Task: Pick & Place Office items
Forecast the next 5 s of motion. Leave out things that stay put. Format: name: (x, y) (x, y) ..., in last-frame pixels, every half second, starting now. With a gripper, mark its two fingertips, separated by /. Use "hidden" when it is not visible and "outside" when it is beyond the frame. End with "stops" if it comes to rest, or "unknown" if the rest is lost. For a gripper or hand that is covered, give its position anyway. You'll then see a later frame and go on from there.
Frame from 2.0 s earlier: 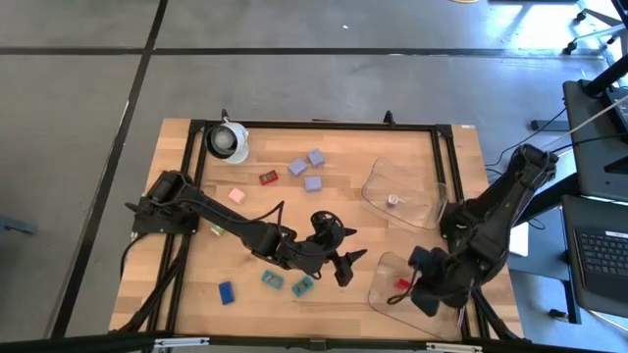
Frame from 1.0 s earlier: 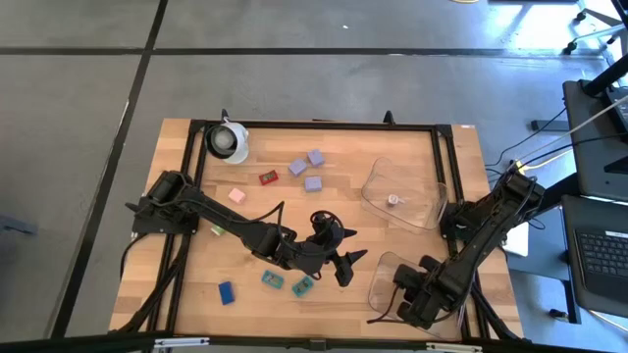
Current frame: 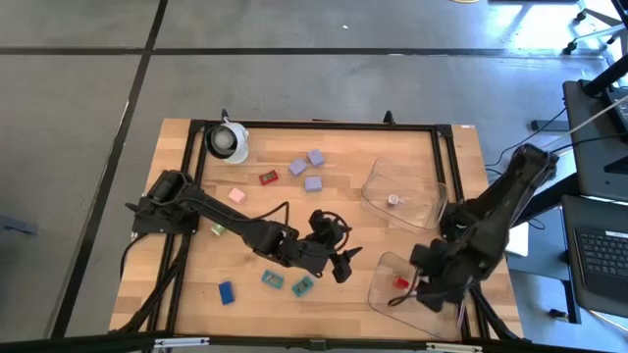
pinkish-red box: hidden hidden (328, 238) (328, 238) (328, 238) (328, 238) (326, 238) (321, 236) (314, 230) (308, 201) (324, 162)
robot's left gripper: (352, 229)/(361, 247) (331, 234)/(340, 251) (296, 226)/(302, 243) (264, 207)/(267, 223) (247, 178)/(254, 193) (239, 168)/(247, 183) (239, 168)/(247, 182) (239, 166)/(247, 181) (239, 166)/(247, 181) (239, 166)/(247, 181) (239, 158)/(249, 171)
robot's right gripper: (415, 289)/(419, 275) (395, 245)/(402, 233) (371, 228)/(382, 213) (345, 229)/(356, 216) (322, 237)/(332, 221) (322, 245)/(328, 226) (323, 244)/(329, 225) (324, 242)/(328, 227) (311, 242)/(315, 227) (305, 205)/(313, 187) (321, 166)/(335, 149)

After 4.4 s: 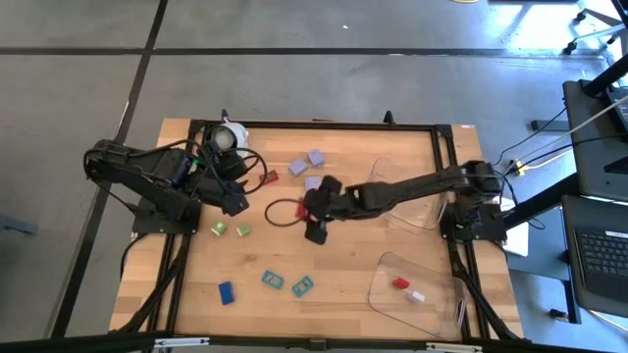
pinkish-red box: (304, 210) (322, 164) (333, 153) (375, 155) (400, 173) hidden hidden hidden hidden hidden hidden
robot's left gripper: (239, 166)/(247, 181) (239, 160)/(249, 174) (243, 148)/(255, 161) (249, 141)/(263, 151) (261, 145)/(275, 155) (274, 154)/(287, 162) (276, 159)/(289, 168) (276, 159)/(289, 168) (276, 159)/(289, 168) (277, 164)/(290, 174) (259, 194)/(269, 206)
robot's right gripper: (303, 215)/(309, 198) (317, 172)/(329, 155) (325, 162)/(339, 144) (365, 161)/(378, 144) (399, 184)/(410, 169) (398, 196)/(412, 185) (406, 203)/(420, 193) (408, 203)/(422, 194) (404, 200)/(419, 191) (401, 200)/(418, 190) (389, 174)/(406, 162)

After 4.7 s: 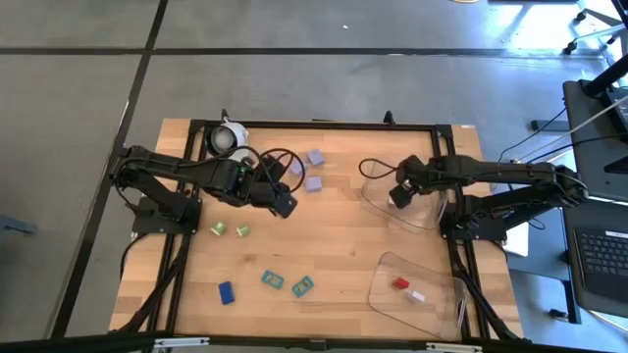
green and white stamp: (243, 230) hidden hidden hidden hidden hidden hidden (339, 173) (342, 178) stops
robot's left gripper: (276, 179)/(287, 189) (246, 210)/(256, 224) (237, 217)/(245, 230) (242, 227)/(249, 239) (242, 229)/(247, 238) (252, 231)/(256, 238) (308, 205)/(312, 212) (344, 166)/(347, 174) (346, 168)/(349, 173) stops
robot's right gripper: (398, 191)/(415, 180) (388, 169)/(404, 157) (387, 169)/(404, 159) (386, 169)/(403, 160) (386, 169)/(403, 160) (386, 169)/(403, 160) (386, 170)/(403, 160) (369, 176)/(378, 158) (360, 180)/(362, 155) (355, 183)/(355, 156) (341, 190)/(340, 163)

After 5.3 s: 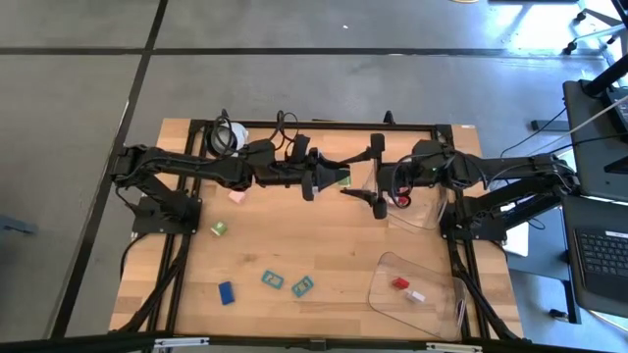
green and white stamp: (344, 178) (344, 178) (344, 178) (363, 166) (395, 168) hidden hidden hidden hidden hidden hidden
robot's left gripper: (350, 168)/(350, 173) (350, 169)/(350, 174) (350, 165)/(350, 172) (342, 152)/(340, 161) (334, 156)/(339, 163) (331, 153)/(338, 160) (329, 149)/(337, 155) (328, 151)/(336, 157) (329, 174)/(336, 182) (257, 205)/(270, 213) (213, 216)/(227, 226)
robot's right gripper: (340, 190)/(339, 163) (340, 187)/(339, 167) (340, 184)/(339, 170) (354, 171)/(355, 157) (394, 168)/(397, 156) (406, 196)/(413, 190) (410, 205)/(419, 200) (407, 205)/(416, 199) (403, 206)/(415, 198) (397, 203)/(409, 194) (390, 186)/(404, 177)

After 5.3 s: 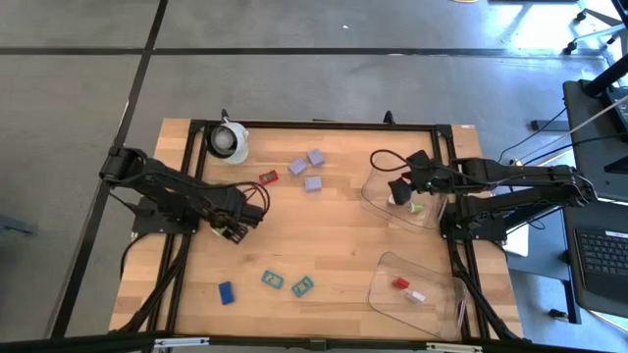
green and white stamp: (219, 228) (252, 210) (286, 193) (320, 175) (327, 174) (334, 173) (336, 174) (339, 174) (339, 174) (339, 174) (344, 170)
robot's left gripper: (210, 222)/(223, 232) (215, 229)/(226, 238) (242, 230)/(249, 235) (322, 173)/(327, 182) (328, 147)/(334, 158) (338, 162)/(342, 175) (340, 168)/(343, 180) (342, 165)/(345, 177) stops
robot's right gripper: (389, 184)/(402, 176) (388, 183)/(402, 176) (385, 177)/(397, 171) (376, 172)/(387, 165) (370, 167)/(379, 162) (355, 167)/(359, 162) (346, 167)/(346, 166) (340, 169)/(338, 168) (337, 171)/(336, 171) stops

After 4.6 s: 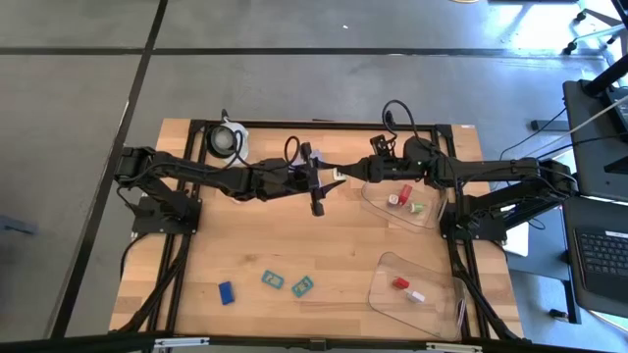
green and white stamp: (339, 174) (345, 169) (351, 164) (357, 159) (385, 166) hidden hidden hidden hidden hidden (406, 206)
robot's left gripper: (343, 164)/(345, 176) (344, 163)/(348, 178) (336, 151)/(346, 168) (331, 144)/(343, 162) (328, 141)/(341, 159) (327, 143)/(340, 159) (325, 147)/(339, 162) (325, 147)/(338, 163) (324, 150)/(338, 165) (325, 153)/(337, 169) (315, 166)/(325, 181)
robot's right gripper: (337, 174)/(336, 173) (337, 173)/(336, 173) (340, 162)/(339, 162) (356, 154)/(355, 154) (383, 158)/(384, 154) (412, 178)/(421, 174) (417, 194)/(426, 190) (409, 199)/(418, 195) (405, 200)/(415, 195) (399, 200)/(411, 195) (391, 195)/(404, 188)

